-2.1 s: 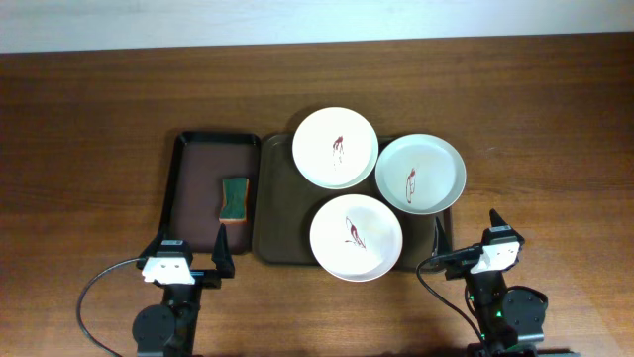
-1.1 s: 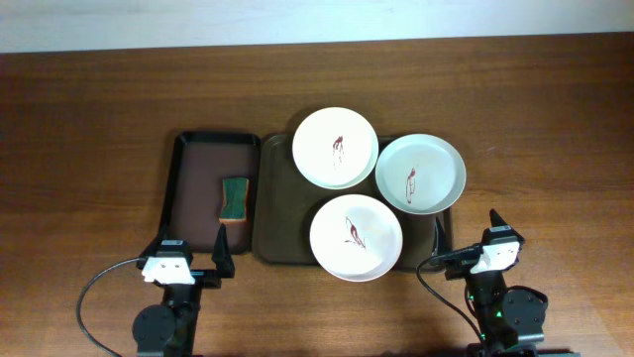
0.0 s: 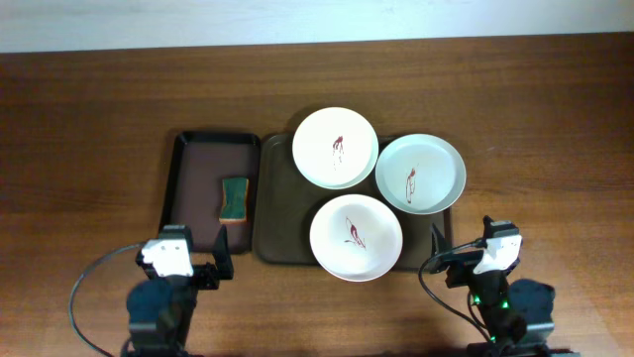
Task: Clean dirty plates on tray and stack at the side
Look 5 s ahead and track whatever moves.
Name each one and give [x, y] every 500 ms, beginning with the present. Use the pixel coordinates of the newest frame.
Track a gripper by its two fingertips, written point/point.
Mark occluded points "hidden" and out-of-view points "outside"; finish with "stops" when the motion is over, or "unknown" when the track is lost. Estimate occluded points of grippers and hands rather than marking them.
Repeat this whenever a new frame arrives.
green and orange sponge: [234, 199] [234, 199] [234, 199] [234, 199] [234, 200] [234, 200] [234, 195] [234, 190] [234, 190] [234, 191] [230, 175]
robot's left gripper: [172, 229]/[224, 228] [171, 208]/[223, 204] [173, 166]/[225, 164] [218, 182]/[249, 183] [228, 203]/[252, 203] [228, 199]/[247, 200] [236, 202]/[237, 202] [233, 190]/[233, 190] [232, 190]/[232, 190] [232, 192]/[232, 192] [224, 145]/[224, 145]
robot's right gripper: [433, 226]/[482, 218] [432, 211]/[482, 208] [411, 212]/[454, 210] [411, 211]/[453, 209] [411, 211]/[453, 209] [411, 211]/[453, 208] [411, 211]/[453, 209] [412, 223]/[444, 223] [394, 238]/[406, 239] [387, 227]/[389, 226] [387, 224]/[387, 224]

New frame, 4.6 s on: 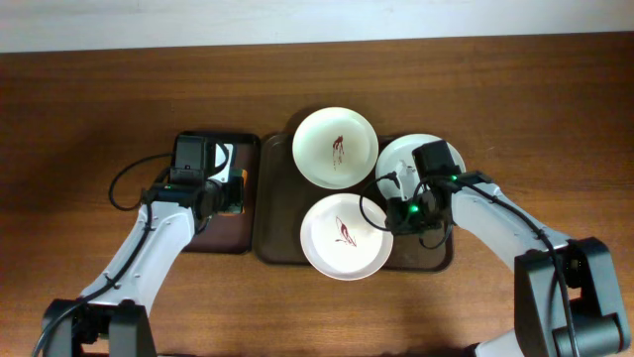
green and orange sponge: [234, 191] [230, 172] [226, 153] [224, 143] [230, 166] [235, 190] [263, 207] [304, 220] [346, 233] [282, 212] [231, 199]
robot's left gripper: [232, 192]/[232, 192] [222, 140]/[222, 140] [219, 137]/[219, 137] [220, 149]/[220, 149] [237, 213]/[237, 213] [238, 230]/[238, 230] [278, 190]/[278, 190] [361, 224]/[361, 224] [346, 232]/[346, 232] [301, 202]/[301, 202] [230, 194]/[230, 194]

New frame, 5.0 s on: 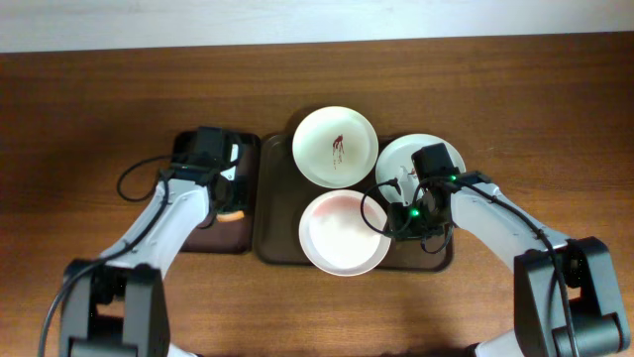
pale pink plate: [345, 232] [345, 232] [345, 232] [347, 236] [349, 240] [352, 224] [352, 200] [372, 176] [411, 161] [473, 171] [531, 179]
robot's left gripper: [230, 196]/[230, 196] [216, 193]/[244, 194] [221, 178]/[248, 180] [223, 195]/[248, 197] [236, 206]/[236, 206] [207, 196]/[253, 198] stops
robot's right gripper: [385, 233]/[395, 232] [385, 233]/[395, 232] [385, 233]/[395, 232] [385, 233]/[395, 233] [388, 235]/[393, 234] [395, 216]/[396, 216] [384, 184]/[385, 184] [393, 168]/[393, 168] [474, 141]/[474, 141] [585, 203]/[585, 203] [547, 184]/[556, 196]

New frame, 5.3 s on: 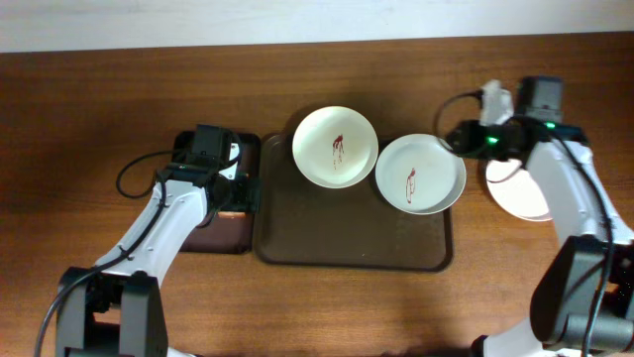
green and orange sponge: [233, 195] [233, 195] [233, 195] [233, 195] [233, 195] [233, 195] [233, 195] [233, 195] [234, 195] [233, 188] [220, 145]
cream plate: [335, 148] [335, 148] [335, 148] [327, 165] [319, 215] [319, 217] [318, 210] stops
robot's left gripper: [208, 195]/[254, 197] [208, 195]/[254, 198] [208, 195]/[254, 198] [208, 195]/[254, 198] [208, 195]/[254, 198] [208, 195]/[254, 197] [224, 191]/[247, 192] [226, 188]/[249, 190] [230, 191]/[247, 192] [236, 186]/[236, 186] [215, 143]/[215, 143]
robot's right gripper: [445, 138]/[459, 139] [375, 139]/[391, 134] [370, 148]/[379, 146] [367, 154]/[367, 154] [360, 208]/[361, 208] [360, 209]/[360, 209] [359, 203]/[359, 203] stops

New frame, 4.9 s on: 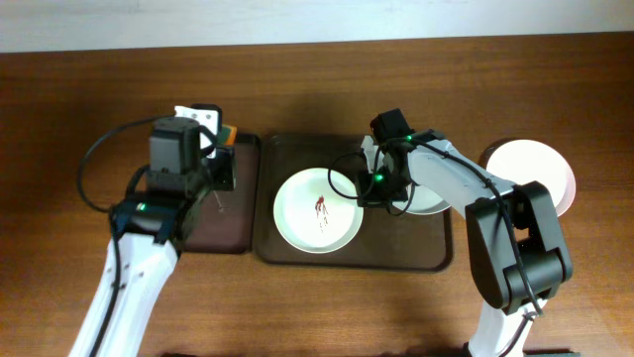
green and orange sponge: [222, 148] [209, 129] [208, 126] [222, 154] [237, 182] [281, 201] [333, 217] [283, 193] [232, 197] stops
cream plate: [318, 210] [318, 210] [318, 210] [318, 210] [318, 210] [318, 210] [318, 210] [319, 207] [325, 205] [338, 190] [348, 176]
robot's left gripper: [219, 149]/[219, 149] [205, 132]/[205, 132] [205, 129]/[205, 129] [219, 145]/[219, 145] [231, 184]/[231, 184] [303, 187]/[303, 187] [333, 212]/[333, 212] [281, 185]/[281, 185] [234, 198]/[234, 198] [219, 193]/[248, 194] [231, 190]/[242, 190]
robot's right gripper: [359, 204]/[359, 204] [359, 204]/[359, 204] [359, 204]/[359, 204] [359, 204]/[359, 204] [359, 204]/[359, 204] [359, 204]/[359, 204] [359, 204]/[359, 204] [356, 204]/[365, 204] [362, 210]/[362, 210] [389, 175]/[389, 175] [397, 150]/[398, 150]

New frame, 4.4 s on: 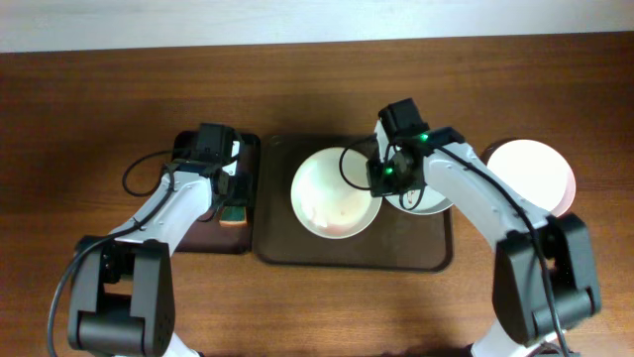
cream plate: [336, 192] [346, 179] [356, 166] [365, 149] [415, 135] [508, 150] [530, 179] stops
pale blue plate: [420, 174] [420, 174] [421, 174] [421, 174] [421, 174] [421, 174] [421, 174] [421, 174] [419, 174] [356, 179] [344, 182]
robot's left gripper: [216, 192]/[246, 193] [240, 193]/[240, 193] [232, 208]/[233, 208] [214, 194]/[245, 194] [212, 194]/[247, 194] [212, 194]/[246, 194] [212, 194]/[246, 194] [212, 194]/[246, 194] [212, 194]/[247, 194] [212, 192]/[247, 191] [221, 197]/[245, 196]
robot's right gripper: [378, 186]/[378, 186] [393, 157]/[393, 157] [391, 149]/[391, 149] [406, 139]/[406, 139] [420, 136]/[420, 136] [578, 181]/[578, 181] [551, 187]/[569, 213] [460, 176]/[479, 185] [457, 187]/[457, 187] [395, 179]/[395, 179] [386, 187]/[386, 187]

